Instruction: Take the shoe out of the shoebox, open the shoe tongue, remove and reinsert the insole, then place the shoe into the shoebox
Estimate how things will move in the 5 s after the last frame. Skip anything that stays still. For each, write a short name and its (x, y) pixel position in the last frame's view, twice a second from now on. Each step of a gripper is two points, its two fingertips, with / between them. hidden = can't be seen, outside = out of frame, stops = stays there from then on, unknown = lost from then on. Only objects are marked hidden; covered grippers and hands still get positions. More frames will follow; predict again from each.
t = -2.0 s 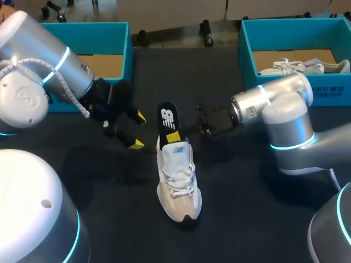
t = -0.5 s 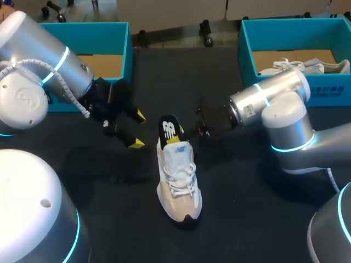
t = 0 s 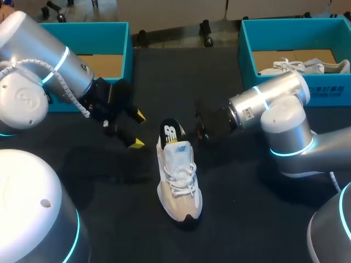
black insole with white logo: (177, 167) (177, 167) (177, 169) (177, 171) (178, 173) stops
robot's left gripper: (142, 123)/(142, 145) (142, 123)/(142, 145) (142, 123)/(142, 145) (142, 123)/(142, 145) (142, 123)/(142, 145) (142, 123)/(142, 145) (142, 123)/(142, 145) (141, 120)/(140, 142) (129, 108)/(125, 130) (111, 89)/(103, 110) (102, 90)/(95, 111)
robot's right gripper: (167, 147)/(168, 146) (169, 141)/(169, 141) (169, 151)/(169, 151) (167, 146)/(168, 143) (168, 146)/(168, 146) (167, 144)/(168, 141) (168, 127)/(169, 123) (177, 124)/(177, 124) (179, 125)/(179, 125) (181, 125)/(181, 125) (175, 129)/(175, 129)

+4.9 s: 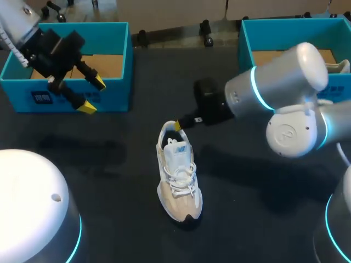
robot's right gripper: (175, 128)/(175, 128) (171, 131)/(171, 131) (171, 137)/(171, 137) (175, 143)/(175, 143) (177, 152)/(177, 152) (177, 154)/(177, 154) (177, 142)/(177, 142) (173, 147)/(173, 147) (170, 144)/(170, 144) (173, 152)/(173, 152) (165, 154)/(180, 151)

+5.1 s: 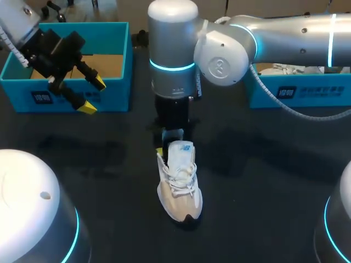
robot's right gripper: (162, 155)/(183, 151) (158, 155)/(186, 150) (155, 155)/(185, 149) (157, 148)/(187, 142) (157, 147)/(187, 140) (158, 163)/(178, 160) (170, 163)/(182, 161) (178, 158)/(187, 157) (175, 158)/(182, 157) (174, 152)/(182, 150) (170, 147)/(178, 144)

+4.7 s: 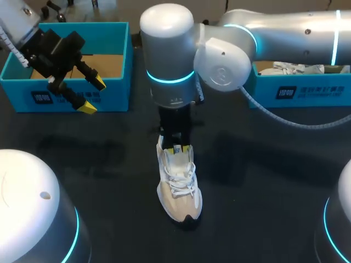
white sneaker: (178, 173) (178, 173) (178, 173) (178, 173) (178, 173) (178, 173) (178, 173) (178, 173) (178, 173) (177, 172) (174, 158)
robot's right gripper: (174, 153)/(181, 152) (168, 143)/(178, 137) (163, 140)/(179, 123) (168, 140)/(179, 116) (171, 134)/(173, 108) (170, 133)/(171, 108) (166, 136)/(166, 112) (174, 140)/(172, 117) (173, 139)/(171, 117) (172, 136)/(171, 126) (170, 125)/(170, 122)

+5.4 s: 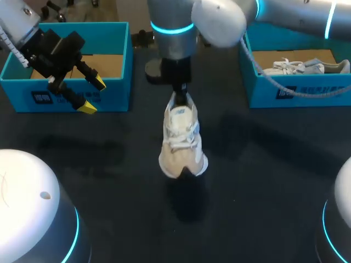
white sneaker: (183, 139) (197, 111) (207, 103) (218, 95) (247, 85) (275, 71) (283, 66) (283, 65) (302, 48) (317, 33) (313, 24)
robot's right gripper: (183, 105)/(183, 102) (196, 75)/(196, 72) (200, 64)/(200, 61) (210, 57)/(210, 54) (244, 46)/(243, 43) (275, 32)/(275, 29) (278, 30)/(278, 26) (279, 28)/(279, 24) (297, 15)/(297, 12) (323, 3)/(324, 0) outside

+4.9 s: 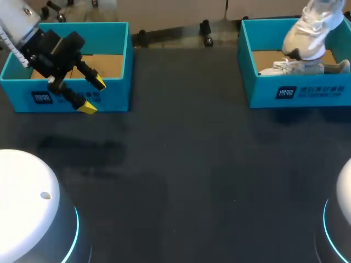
white sneaker: (315, 25) (307, 19) (305, 13) (304, 7) (306, 16) (307, 26) (305, 30) (303, 34) (302, 38) (299, 43) (297, 46)
robot's right gripper: outside outside outside outside outside outside outside (347, 29)/(350, 28) (343, 33)/(347, 32) (341, 39)/(344, 38) (337, 44)/(340, 43)

